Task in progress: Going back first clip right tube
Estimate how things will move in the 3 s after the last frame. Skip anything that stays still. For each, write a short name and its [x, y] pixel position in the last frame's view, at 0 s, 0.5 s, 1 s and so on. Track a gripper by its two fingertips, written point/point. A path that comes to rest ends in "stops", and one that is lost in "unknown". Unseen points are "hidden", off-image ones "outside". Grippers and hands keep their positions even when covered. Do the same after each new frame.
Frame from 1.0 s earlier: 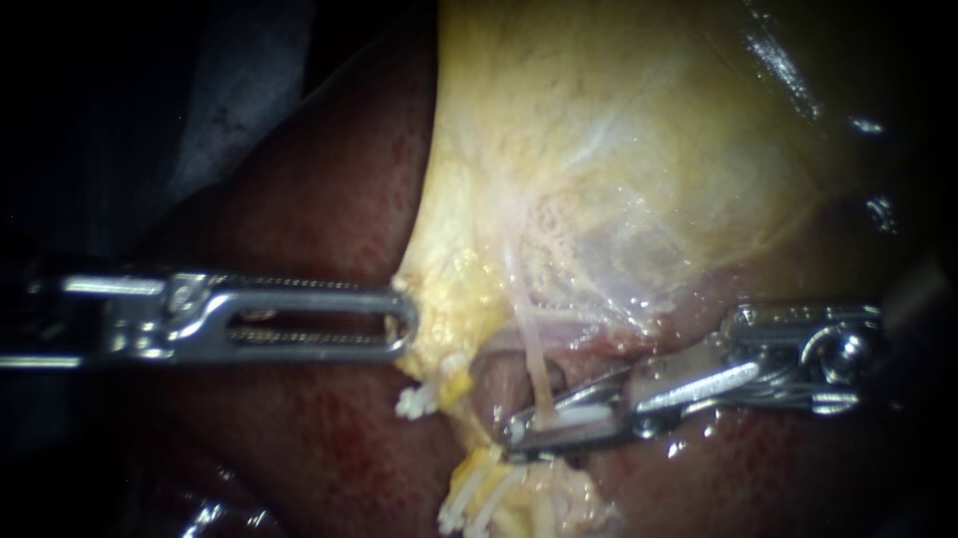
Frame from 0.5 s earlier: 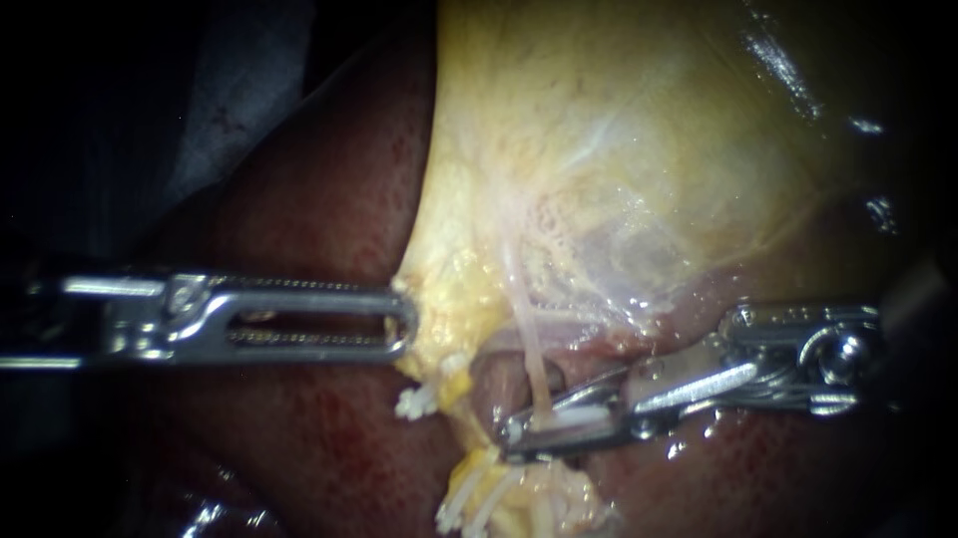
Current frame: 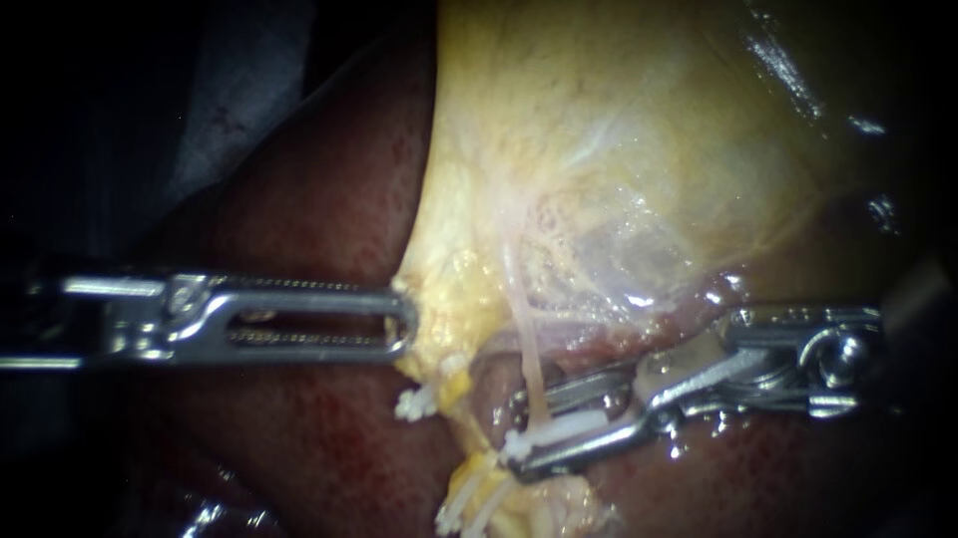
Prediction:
white surgical clip: [555, 433] [554, 438] [554, 436] [554, 436] [556, 435] [568, 432] [576, 435]
yellow gallbladder with tubes: [614, 172] [614, 172] [614, 172] [614, 172] [617, 171] [631, 169] [641, 169]
white surgical clip: [428, 390] [428, 390] [428, 390] [428, 390] [433, 389] [457, 385] [485, 396]
left gripper: [415, 329]/[409, 312] [415, 327]/[409, 311] [415, 326]/[409, 309] [415, 324]/[409, 308] [422, 321]/[417, 306] [466, 322]/[460, 309] [501, 333]/[495, 318]
right gripper: [515, 400]/[518, 472] [548, 389]/[558, 471] [602, 318]/[621, 414] [633, 260]/[654, 368] [651, 234]/[675, 346] stops

